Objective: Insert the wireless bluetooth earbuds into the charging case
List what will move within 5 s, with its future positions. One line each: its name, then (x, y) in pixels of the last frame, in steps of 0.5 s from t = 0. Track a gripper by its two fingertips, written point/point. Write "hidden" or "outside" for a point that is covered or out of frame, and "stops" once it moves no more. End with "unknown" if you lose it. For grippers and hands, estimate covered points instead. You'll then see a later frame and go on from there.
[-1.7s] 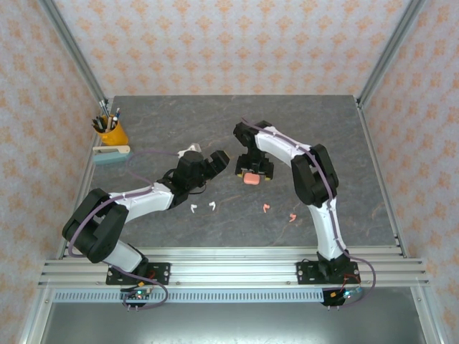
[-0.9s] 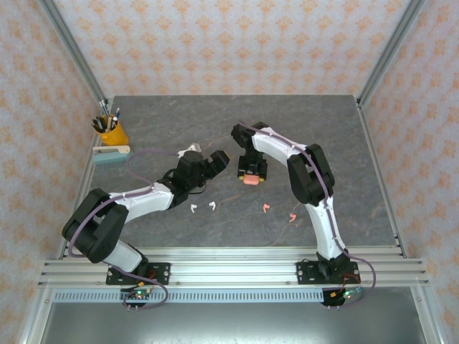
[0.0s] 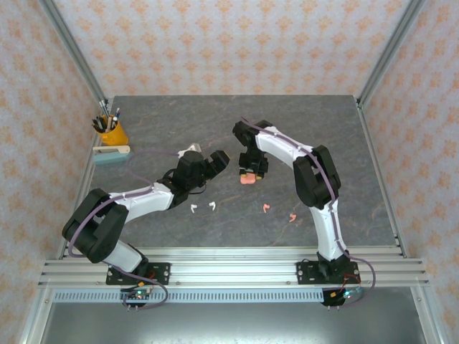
robot's right gripper: (247, 177)/(256, 178) (246, 177)/(257, 178) (245, 177)/(258, 179) (244, 181)/(264, 183) (245, 181)/(265, 185) (244, 178)/(263, 185) (245, 181)/(263, 190) (245, 180)/(261, 190) (245, 179)/(259, 185) stops

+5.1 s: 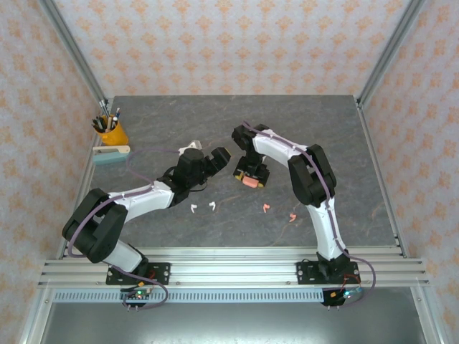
pink charging case: (250, 181) (249, 181) (249, 181) (251, 177) (252, 171) (251, 169) (250, 168) (250, 168) (250, 168) stops
robot's left gripper: (212, 166)/(227, 154) (212, 166)/(227, 154) (212, 166)/(227, 154) (214, 171)/(229, 160) (224, 175)/(238, 165) (233, 176)/(246, 168) (240, 174)/(250, 167) (243, 171)/(252, 165) (245, 170)/(252, 165) stops
robot's right gripper: (242, 180)/(259, 185) (244, 180)/(257, 185) (244, 180)/(256, 184) (247, 176)/(258, 181) (248, 168)/(259, 174) (245, 165)/(256, 173) (244, 165)/(254, 173) (245, 163)/(255, 171) (244, 164)/(253, 173) (244, 164)/(253, 173) (247, 148)/(260, 162)

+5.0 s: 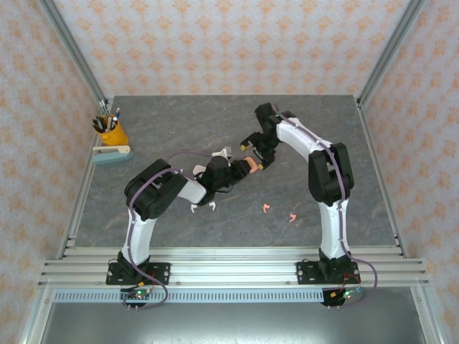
pink charging case: (250, 165) (242, 153) (237, 153) (234, 152) (233, 151) (233, 149) (238, 143) (241, 141) (242, 140) stops
robot's left gripper: (248, 167)/(251, 165) (239, 155)/(242, 154) (234, 154)/(237, 154) (231, 154)/(234, 153) (231, 152)/(233, 152) (230, 150)/(233, 149) (236, 143)/(238, 142) (238, 142)/(239, 141) (239, 139)/(241, 139) stops
robot's right gripper: (245, 152)/(258, 165) (258, 132)/(271, 145) (244, 148)/(256, 156) (245, 144)/(258, 152) (236, 150)/(248, 157) (247, 151)/(258, 159) (247, 147)/(254, 153) (247, 148)/(253, 153) (251, 144)/(256, 149) (250, 142)/(254, 146) (249, 142)/(252, 145)

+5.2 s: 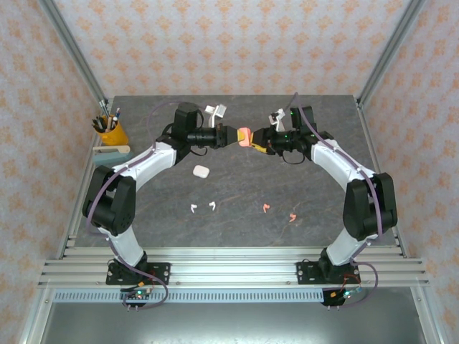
pink charging case: (245, 137) (244, 136) (247, 133) (245, 140) (246, 148) (242, 149) (238, 151) (235, 152) stops
robot's left gripper: (242, 138)/(243, 137) (242, 137)/(243, 136) (236, 138)/(244, 135) (216, 138)/(230, 134) (208, 143)/(225, 140) (224, 146)/(231, 146) (227, 156)/(231, 154) (228, 153)/(232, 152) (230, 157)/(233, 156) stops
robot's right gripper: (249, 142)/(252, 145) (249, 142)/(249, 142) (252, 141)/(252, 141) (253, 145)/(253, 145) (256, 150)/(256, 150) (248, 146)/(248, 146) (245, 150)/(245, 150) (240, 154)/(240, 154) (240, 154)/(240, 154) (239, 153)/(239, 153) (239, 149)/(245, 147)

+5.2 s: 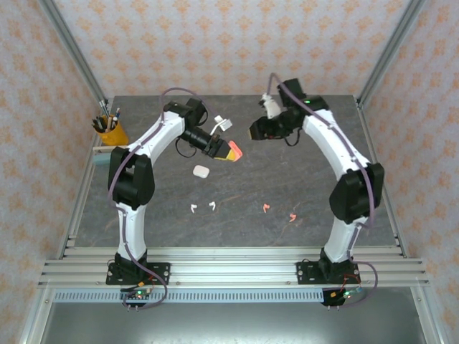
pink charging case: (234, 151) (225, 149) (217, 146) (210, 142) (212, 144) (214, 140) (215, 131) (216, 126) stops
robot's left gripper: (233, 159)/(234, 159) (223, 149)/(227, 151) (215, 148)/(220, 150) (214, 145)/(219, 147) (215, 146)/(220, 149) (217, 142)/(222, 145) (219, 128)/(224, 132) stops
robot's right gripper: (250, 137)/(260, 137) (275, 140)/(286, 145) (270, 174)/(282, 179) (270, 191)/(282, 195) (265, 194)/(277, 197) (265, 199)/(276, 202) (263, 205)/(273, 208) (264, 206)/(274, 209) stops

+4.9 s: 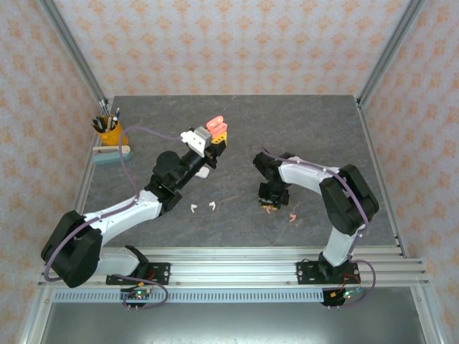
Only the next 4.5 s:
pink charging case: (217, 128) (217, 127) (216, 126) (218, 123) (224, 113) (228, 105) (227, 103) stops
pink earbud: (269, 209) (264, 192) (262, 181) hidden hidden hidden hidden hidden hidden hidden
robot's left gripper: (220, 129)/(225, 133) (220, 128)/(225, 131) (219, 128)/(225, 132) (220, 124)/(225, 128) (227, 115)/(233, 119) (231, 104)/(236, 108) stops
robot's right gripper: (268, 207)/(272, 208) (266, 197)/(269, 198) (260, 163)/(265, 164) (262, 117)/(267, 119) (255, 87)/(260, 90) (237, 87)/(242, 90) (230, 92)/(234, 94) (226, 95)/(231, 98) (225, 98)/(229, 100) (226, 101)/(230, 102)

